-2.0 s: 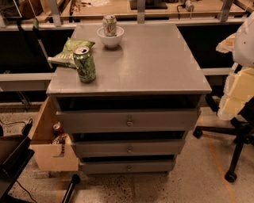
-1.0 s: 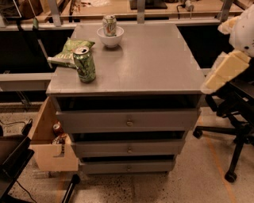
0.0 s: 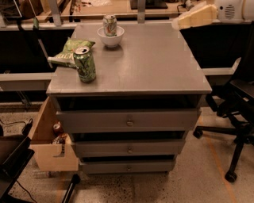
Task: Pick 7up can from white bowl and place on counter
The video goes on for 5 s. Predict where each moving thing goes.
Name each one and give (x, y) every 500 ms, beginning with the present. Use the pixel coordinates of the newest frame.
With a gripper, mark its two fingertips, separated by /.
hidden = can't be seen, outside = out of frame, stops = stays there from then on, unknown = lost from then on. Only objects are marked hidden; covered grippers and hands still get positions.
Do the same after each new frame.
robot gripper with yellow fingers: (175, 25)/(179, 19) (169, 23)/(175, 17) outside outside outside outside outside outside outside (94, 21)/(99, 16) (93, 21)/(99, 16)

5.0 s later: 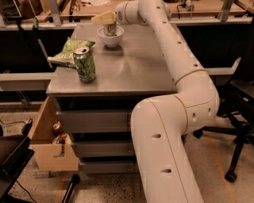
7up can: (110, 28) (110, 28) (109, 28) (108, 28) (106, 28) (109, 27) (116, 25) (126, 18) (137, 13) (143, 14) (150, 15)
white bowl: (111, 37) (111, 37) (111, 37) (110, 37) (110, 37) (111, 37) (113, 37) (116, 38) stops
robot gripper with yellow fingers: (93, 21)/(99, 16) (93, 24)/(100, 19) (93, 26)/(100, 19) (94, 25)/(100, 18) (96, 25)/(100, 18) (98, 24)/(102, 17) (106, 20)/(110, 15) (117, 12)/(121, 7) (127, 3)/(131, 0) (135, 4)/(139, 0) (140, 7)/(145, 1)

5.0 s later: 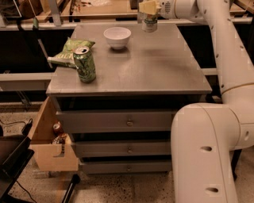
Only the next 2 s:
7up can: (150, 15) (153, 22) (158, 30) (152, 45) (148, 51)
robot gripper with yellow fingers: (140, 7)/(145, 1) (143, 15)/(147, 8) (149, 25)/(154, 17) (143, 40)/(148, 32) (139, 46)/(144, 38)

